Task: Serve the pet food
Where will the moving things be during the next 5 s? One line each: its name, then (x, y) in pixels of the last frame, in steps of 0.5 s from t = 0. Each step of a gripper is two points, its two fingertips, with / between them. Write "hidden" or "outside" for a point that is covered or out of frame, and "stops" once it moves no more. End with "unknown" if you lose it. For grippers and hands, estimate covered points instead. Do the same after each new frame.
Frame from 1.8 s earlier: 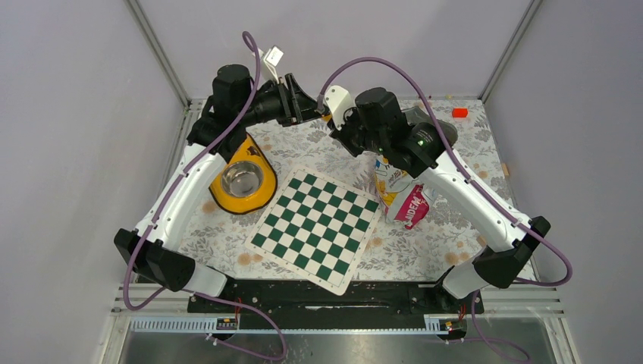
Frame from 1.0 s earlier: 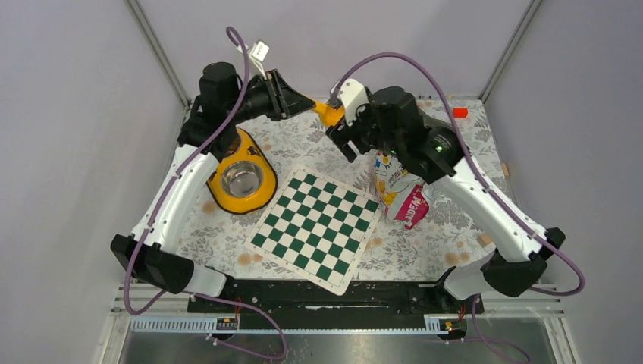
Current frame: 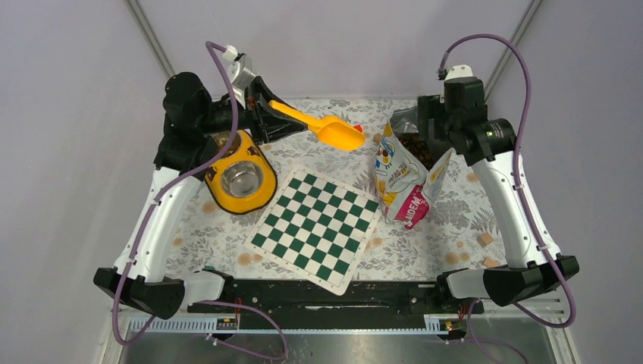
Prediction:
yellow plastic scoop: (330, 129) (328, 110) (338, 108) (361, 139) (358, 153) (362, 154) (365, 145) (361, 131) (355, 130) (353, 133) (347, 119)
open pet food bag: (410, 168) (410, 167) (401, 166) (390, 169) (383, 169) (380, 169) (385, 166) stops
robot's left gripper: (307, 117)/(308, 123) (304, 98)/(307, 102) (315, 93)/(317, 94) (341, 129)/(345, 129) (352, 146)/(356, 145) (358, 151)/(362, 149) (353, 137)/(355, 134) (335, 119)/(338, 116) (334, 116)/(337, 115) (336, 120)/(340, 121) (319, 109)/(320, 106)
robot's right gripper: (428, 127)/(463, 123) (453, 140)/(453, 140) (430, 133)/(430, 133) (405, 134)/(405, 134) (383, 132)/(383, 132) (371, 133)/(371, 133) (392, 127)/(392, 127) (404, 128)/(404, 128) stops

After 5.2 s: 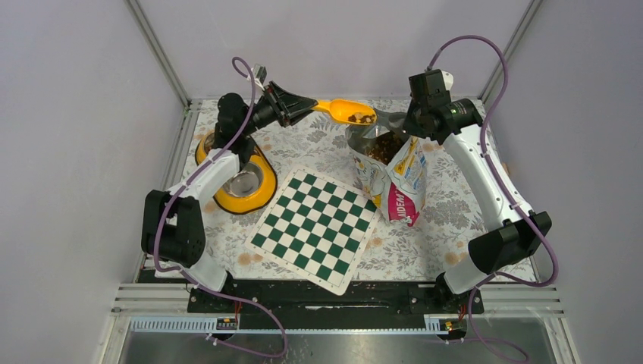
yellow plastic scoop: (345, 111) (335, 101) (299, 92) (222, 112) (204, 137) (207, 149) (204, 144) (226, 118) (309, 122) (347, 138) (359, 152)
robot's left gripper: (316, 104)/(316, 101) (307, 99)/(305, 95) (272, 93)/(270, 90) (201, 120)/(201, 116) (186, 143)/(186, 139) (192, 151)/(195, 146) (192, 139)/(197, 135) (207, 120)/(212, 117) (288, 118)/(290, 119) (328, 131)/(331, 129) (351, 145)/(356, 143)
robot's right gripper: (411, 129)/(411, 129) (412, 129)/(412, 129) (412, 129)/(412, 129) (413, 129)/(413, 129) (413, 129)/(413, 129) (413, 129)/(413, 129) (413, 129)/(413, 129) (408, 130)/(408, 130) (393, 131)/(393, 131) (384, 134)/(384, 134) (377, 134)/(377, 134)

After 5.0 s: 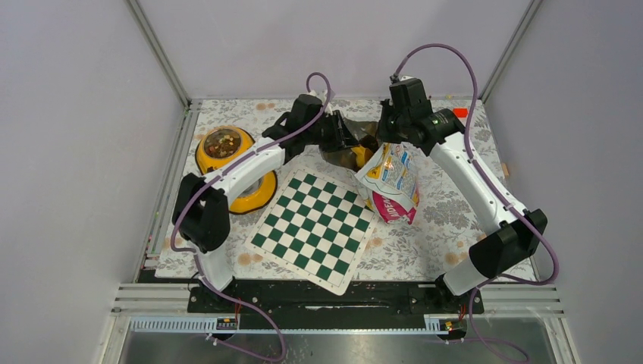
yellow plastic scoop: (360, 153) (362, 142) (359, 134) (347, 128) (333, 121) (334, 117) (285, 98) (257, 113) (231, 130) (208, 145) (206, 144)
robot's left gripper: (353, 146)/(358, 144) (358, 141)/(361, 138) (336, 116)/(337, 112) (322, 112)/(323, 108) (306, 114)/(305, 110) (304, 111)/(302, 108) (260, 102)/(257, 98) (211, 116)/(209, 113) (191, 135)/(189, 131) (191, 155)/(190, 150) (180, 149)/(181, 143)
robot's right gripper: (376, 134)/(376, 134) (378, 133)/(378, 133) (387, 130)/(387, 130) (392, 130)/(392, 130) (395, 129)/(395, 129) stops

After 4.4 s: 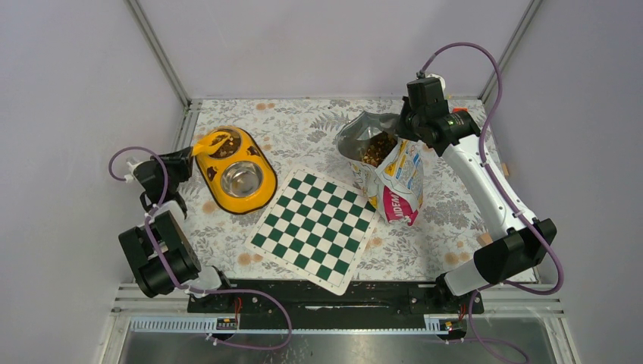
yellow plastic scoop: (208, 145) (206, 144) (204, 144) (208, 130) (263, 125) (340, 138) (354, 147) (366, 151) (368, 146) (359, 136) (353, 128)
robot's left gripper: (191, 153)/(190, 148) (181, 150)/(181, 144) (189, 141)/(192, 136) (195, 135)/(200, 130) (252, 102)/(257, 102) (320, 130)/(323, 130) (346, 142)/(351, 141) (363, 148)/(367, 147) (355, 138)/(357, 134) (333, 119)/(334, 115) (329, 115)/(330, 114)
robot's right gripper: (399, 129)/(399, 129) (400, 129)/(400, 129) (400, 129)/(400, 129) (400, 129)/(400, 129) (399, 129)/(399, 129) (391, 131)/(391, 131) (383, 131)/(383, 131) (384, 131)/(384, 131) (388, 130)/(388, 130) (396, 129)/(396, 129) (400, 129)/(400, 129)

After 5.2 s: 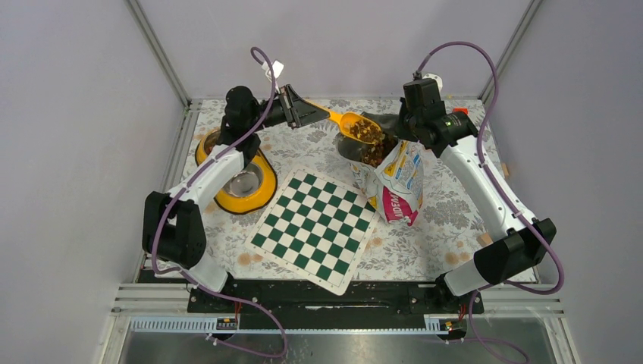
yellow plastic scoop: (352, 125) (343, 123) (333, 110) (308, 96) (278, 79) (245, 105) (230, 145) (226, 160) (221, 170) (217, 176) hidden
robot's left gripper: (328, 113)/(329, 113) (318, 113)/(319, 111) (305, 104)/(305, 100) (271, 85)/(268, 81) (247, 82)/(245, 78) (219, 114)/(218, 110) (210, 152)/(211, 147) (206, 168)/(207, 163) (207, 184)/(208, 179) (199, 175)/(202, 170) (204, 162)/(209, 158)

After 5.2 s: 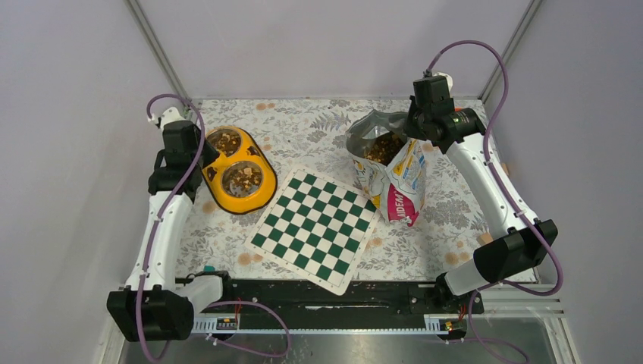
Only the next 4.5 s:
yellow plastic scoop: hidden (345, 127) (354, 138) (365, 151) (369, 154) (370, 148) (354, 142) (344, 129) stops
robot's left gripper: (207, 151)/(213, 147) (288, 112)/(291, 112) (337, 128)/(341, 128) (359, 145)/(364, 146) (369, 149)/(374, 148) (355, 135)/(358, 132) (327, 132)/(330, 129) (317, 121)/(319, 119) (322, 130)/(326, 131) (323, 125)/(324, 123)
robot's right gripper: (410, 129)/(410, 129) (403, 129)/(403, 129) (396, 131)/(396, 131) (388, 132)/(388, 132) (388, 131)/(388, 131) (395, 129)/(395, 129) (401, 129)/(401, 129) stops

